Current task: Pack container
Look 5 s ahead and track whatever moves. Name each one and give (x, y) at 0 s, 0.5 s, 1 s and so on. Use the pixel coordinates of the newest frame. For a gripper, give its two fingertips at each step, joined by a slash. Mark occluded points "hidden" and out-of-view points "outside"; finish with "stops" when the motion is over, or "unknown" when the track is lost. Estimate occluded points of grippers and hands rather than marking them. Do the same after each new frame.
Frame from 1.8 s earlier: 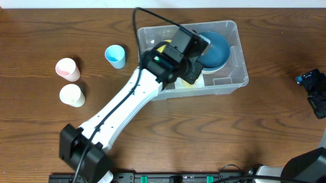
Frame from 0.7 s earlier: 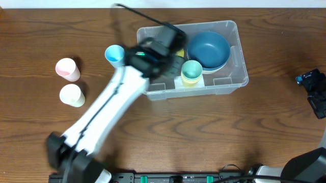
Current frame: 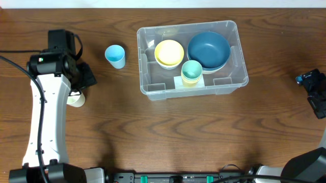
white cup: (72, 96) (72, 96) (72, 96) (72, 96) (73, 100) (91, 96) (123, 64) hidden hidden hidden hidden
robot's left gripper: (72, 88)/(89, 81) (72, 96)/(87, 87) (72, 98)/(86, 90) (72, 95)/(85, 88) (80, 102)/(87, 98) (97, 97)/(98, 97) (128, 67)/(129, 67) (165, 53)/(165, 53) (170, 75)/(170, 75) (165, 84)/(166, 85) (161, 88)/(161, 88)

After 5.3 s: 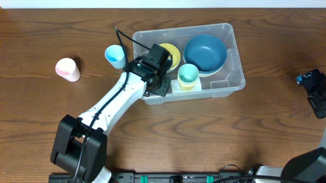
white cup: hidden hidden hidden (150, 71) (150, 74) (151, 79) (151, 84) (152, 85) (153, 86) stops
robot's left gripper: (160, 87)/(160, 87) (161, 84)/(162, 84) (161, 64)/(162, 64) (156, 69)/(157, 69) (160, 78)/(161, 78) (161, 82)/(161, 82) (159, 86)/(160, 86) (161, 88)/(161, 88) (161, 88)/(162, 88) (155, 88)/(164, 89) (152, 63)/(165, 65)

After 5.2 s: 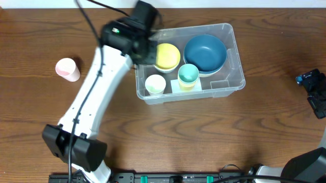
light blue cup: hidden (116, 56) (116, 56) (113, 55) (119, 43) (134, 45) (150, 65) (151, 73) (151, 75) (152, 76) (154, 77)
robot's left gripper: (137, 55)/(151, 55) (101, 42)/(114, 39) (95, 54)/(106, 50) (104, 58)/(105, 58) (108, 58)/(108, 58) (124, 40)/(125, 40) (139, 63)/(140, 63) (141, 72)/(141, 72) (141, 75)/(141, 75) stops

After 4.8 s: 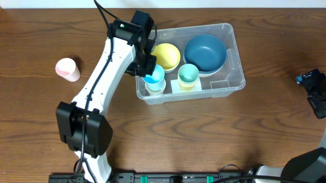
light blue cup: (154, 77) (153, 77) (154, 83) stops
robot's left gripper: (144, 74)/(144, 74) (143, 74)/(144, 74) (142, 74)/(147, 75) (114, 56)/(123, 56) (61, 56)/(70, 52) (72, 66)/(81, 63) (73, 65)/(78, 63) (76, 66)/(77, 66) (79, 70)/(80, 70) (102, 46)/(103, 46) (156, 70)/(156, 70)

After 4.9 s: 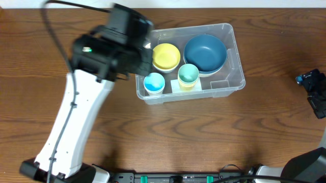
robot's left gripper: (147, 62)/(148, 63) (161, 84)/(161, 85) (160, 80)/(161, 80) (160, 81)/(161, 82) (154, 77)/(166, 87) (142, 71)/(163, 88) (99, 93)/(131, 116) (66, 110)/(106, 132) (71, 86)/(110, 96) (98, 96)/(128, 105) (103, 100)/(129, 108)

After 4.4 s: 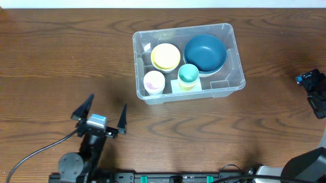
robot's left gripper: (95, 94)/(125, 104) (105, 100)/(131, 108) (96, 100)/(123, 106) (89, 102)/(117, 104) stops
robot's right gripper: (302, 85)/(315, 110) (301, 85)/(315, 110) (302, 85)/(315, 110) (302, 85)/(315, 110) (302, 85)/(315, 110) (300, 84)/(314, 109) (257, 72)/(283, 89) (268, 69)/(297, 82) (252, 85)/(277, 89) (250, 94)/(274, 98) (238, 102)/(265, 102)

